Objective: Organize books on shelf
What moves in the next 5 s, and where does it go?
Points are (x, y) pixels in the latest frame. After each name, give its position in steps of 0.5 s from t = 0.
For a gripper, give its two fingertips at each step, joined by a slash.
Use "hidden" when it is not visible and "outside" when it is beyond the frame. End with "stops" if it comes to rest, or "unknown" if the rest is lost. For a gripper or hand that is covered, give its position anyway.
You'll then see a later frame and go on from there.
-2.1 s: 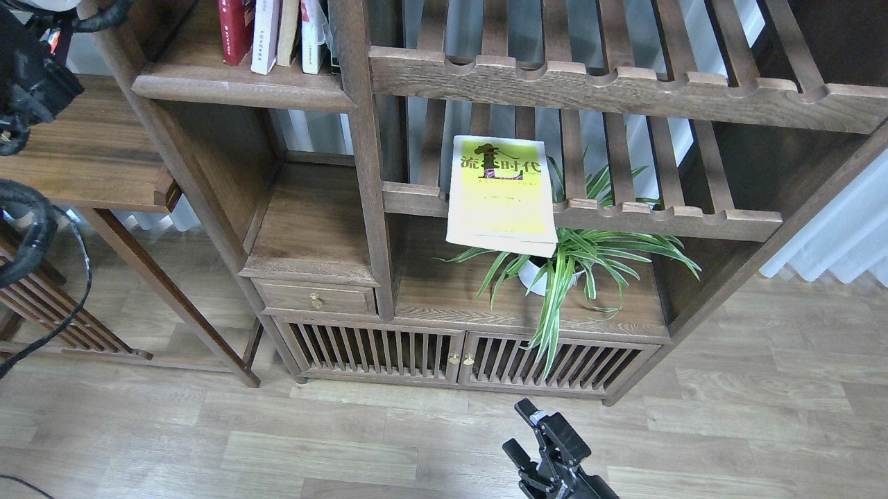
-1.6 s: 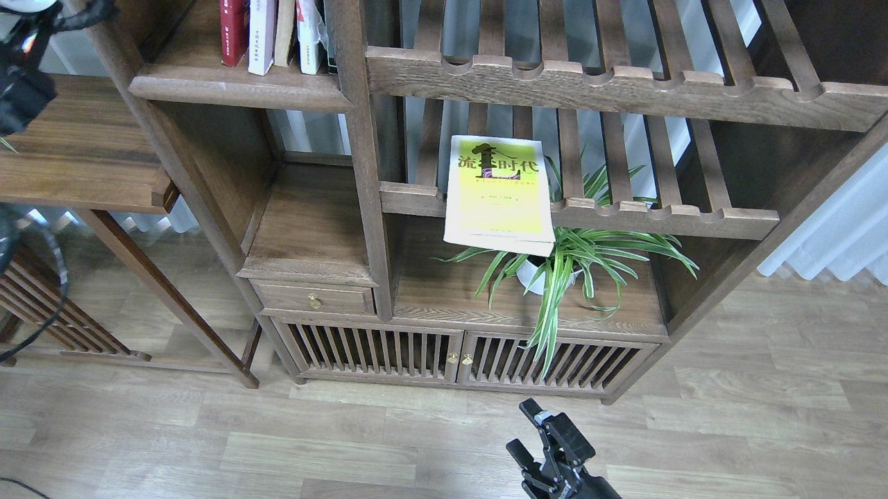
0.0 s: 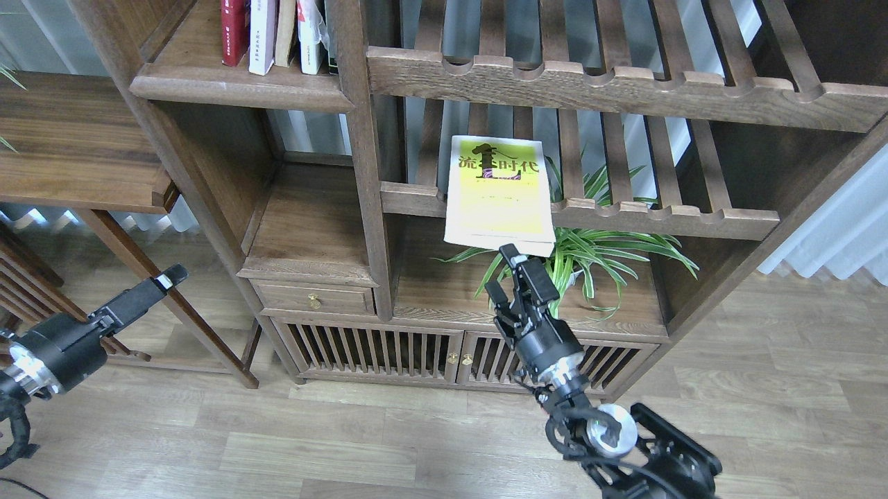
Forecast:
yellow-green book: (499, 194) (499, 194) (499, 194) (489, 214) (460, 341) (424, 366) (394, 386) (363, 426) (368, 443) (371, 459) (345, 469)
robot's left gripper: (160, 253)/(200, 303) (155, 243)/(197, 292) (145, 233)/(188, 282) (134, 231)/(182, 283) (202, 260)/(249, 305) (253, 344)/(303, 375) (281, 371)/(328, 404) (315, 406)/(358, 442) (347, 441)/(349, 443) (360, 457)/(360, 457) (322, 465)/(323, 465)
robot's right gripper: (521, 258)/(470, 273) (508, 244)/(459, 258) (507, 212)/(494, 213) (493, 239)/(491, 239) (472, 364)/(470, 365) (444, 368)/(442, 370) (407, 399)/(405, 401) (378, 443)/(376, 446) (369, 477)/(367, 479) (373, 478)/(371, 481) (410, 441)/(372, 498)

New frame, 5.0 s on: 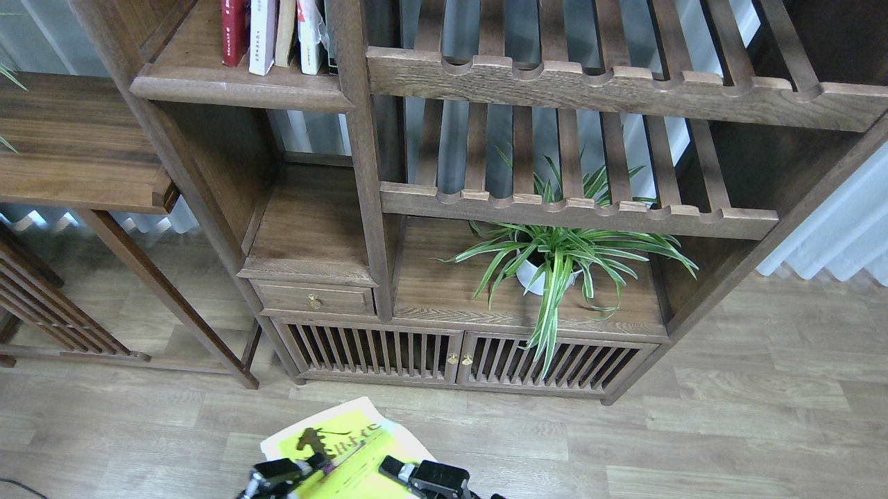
yellow-green book: (355, 470) (195, 449) (76, 363) (14, 151) (22, 42) (69, 14) (164, 5) hidden hidden hidden hidden
robot's left gripper: (328, 466)/(328, 466) (192, 431)/(193, 431) (11, 272)/(12, 273) outside outside outside outside outside outside outside outside
robot's right gripper: (408, 442)/outside (461, 400)/(421, 441) (474, 388)/(435, 429) (475, 386)/(436, 425) (472, 400)/(432, 440) (478, 410)/(439, 449) stops

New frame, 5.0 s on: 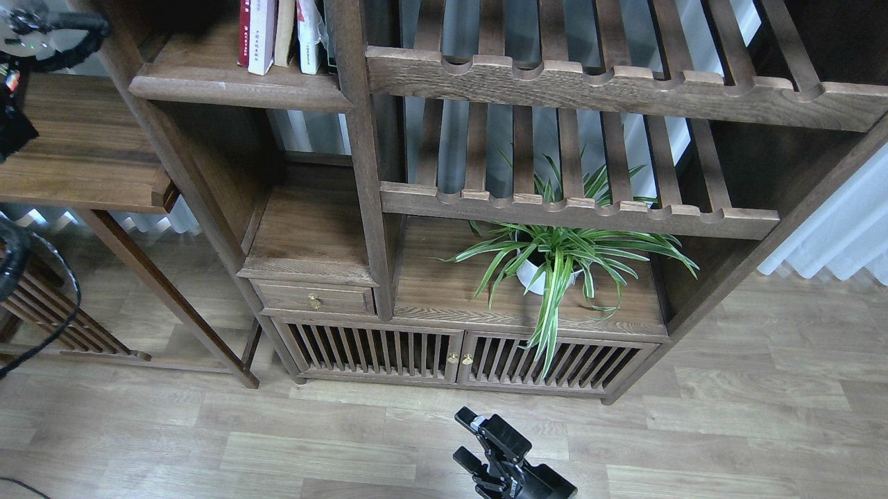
yellow-green book: hidden (222, 6) (215, 14) (222, 14) (223, 17) (220, 17) (216, 20) stops
robot's left gripper: outside outside outside outside outside outside outside outside outside outside (161, 70)/(217, 141)
robot's right gripper: (476, 413)/(435, 451) (478, 416)/(437, 453) (472, 415)/(430, 451) (472, 418)/(429, 454) (473, 420)/(431, 456) (475, 419)/(433, 454) (476, 424)/(433, 457) (476, 426)/(433, 460) (477, 428)/(434, 462) (496, 391)/(451, 419) (522, 352)/(476, 380)

